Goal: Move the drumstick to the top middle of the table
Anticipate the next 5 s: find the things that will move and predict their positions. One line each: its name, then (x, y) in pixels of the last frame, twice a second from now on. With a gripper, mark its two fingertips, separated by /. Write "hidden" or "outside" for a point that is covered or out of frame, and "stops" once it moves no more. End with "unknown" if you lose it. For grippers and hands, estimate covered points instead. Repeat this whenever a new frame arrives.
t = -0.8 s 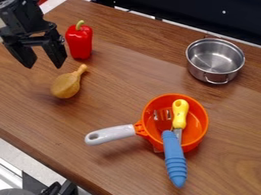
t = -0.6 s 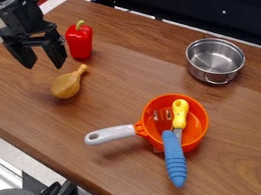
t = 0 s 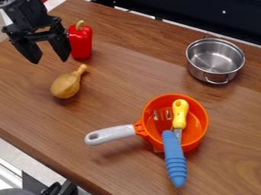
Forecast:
tan toy chicken drumstick: (68, 83) (68, 83) (68, 83) (68, 83) (69, 83) (71, 84) (73, 85) (80, 71) (88, 57) (112, 30) (124, 24)
black robot gripper: (36, 63)/(64, 61) (50, 58)/(81, 57) (54, 64)/(83, 65) (57, 70)/(85, 72) (62, 75)/(87, 78) (69, 78)/(87, 80) (77, 81)/(87, 83) (79, 67)/(92, 67) (82, 54)/(97, 51) (101, 32)/(114, 26) (111, 27)/(122, 20)

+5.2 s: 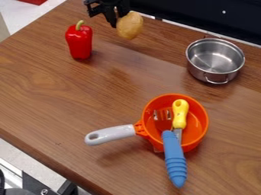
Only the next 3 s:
tan toy chicken drumstick: (128, 24) (134, 27) (143, 33) (152, 36) stops
black robot gripper: (115, 27)/(124, 20) (120, 31)/(129, 23) (128, 36)/(137, 28) (133, 39)/(144, 30) (130, 42)/(149, 30) (123, 41)/(143, 29) (120, 34)/(144, 22)

